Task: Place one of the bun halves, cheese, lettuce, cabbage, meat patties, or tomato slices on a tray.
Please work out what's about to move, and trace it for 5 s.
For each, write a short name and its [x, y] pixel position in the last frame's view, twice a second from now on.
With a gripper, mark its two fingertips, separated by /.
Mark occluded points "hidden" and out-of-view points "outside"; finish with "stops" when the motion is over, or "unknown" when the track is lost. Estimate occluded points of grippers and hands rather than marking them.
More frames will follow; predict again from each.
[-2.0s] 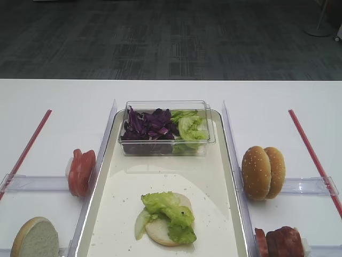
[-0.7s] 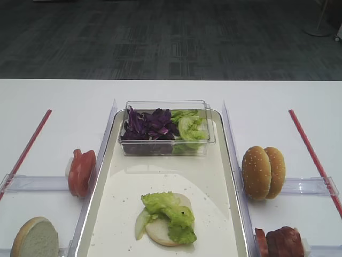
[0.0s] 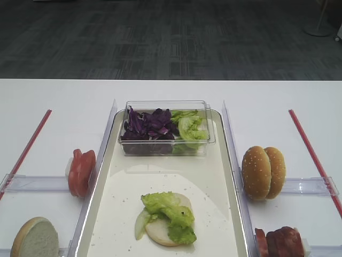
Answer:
robot's left gripper: outside outside outside outside outside outside outside outside/[2, 129] outside/[5, 132] outside/[6, 131] [14, 129]/[36, 129]

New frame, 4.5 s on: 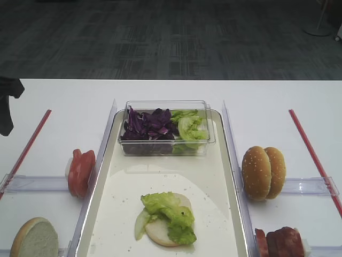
robot's left gripper: outside/[7, 131] [16, 129]/[38, 129] [49, 130]/[71, 130] [80, 152]/[100, 152] [82, 160]/[101, 161] [84, 168]/[103, 169] [87, 170]/[98, 170] [90, 171]/[94, 172] [89, 172]/[93, 172] [89, 167]/[92, 167] [87, 168]/[90, 168]

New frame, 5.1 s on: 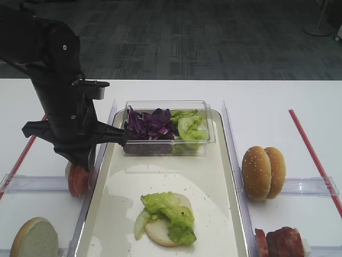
red tomato slice: [82, 172] [81, 165] [81, 159] [80, 152] [78, 146] [74, 168] [81, 185] [111, 191] [142, 190] [146, 180] [163, 192]
robot's left gripper: [87, 168]/[90, 169] [86, 170]/[89, 170] [85, 165]/[88, 166] [82, 151]/[85, 151] [81, 144]/[84, 144] [70, 169]/[73, 169] [82, 181]/[85, 180] [111, 199]/[113, 198] [146, 186]/[148, 186] [148, 180]/[149, 179] [162, 195]/[163, 193]

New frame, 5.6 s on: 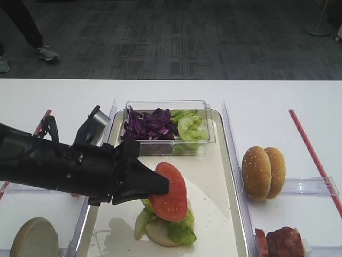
red tomato slice: [168, 192] [168, 203] [168, 205] [168, 207] [168, 209] [167, 210] [166, 211] stops
robot's left gripper: [167, 191]/[168, 189] [167, 201]/[168, 200] [168, 203]/[170, 201] [165, 205]/[175, 194] [166, 207]/[177, 192] [164, 210]/[176, 195] [161, 213]/[173, 199] [160, 211]/[174, 198] [157, 210]/[172, 198] [151, 205]/[168, 194] [147, 200]/[165, 190]

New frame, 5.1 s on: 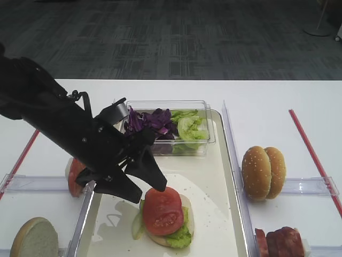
robot's left gripper: [145, 199]/[163, 189] [131, 178]/[150, 173] [118, 132]/[137, 131] [103, 128]/[121, 128] [85, 121]/[103, 122] [52, 113]/[71, 115] [14, 114]/[35, 115] outside/[9, 138] outside outside outside

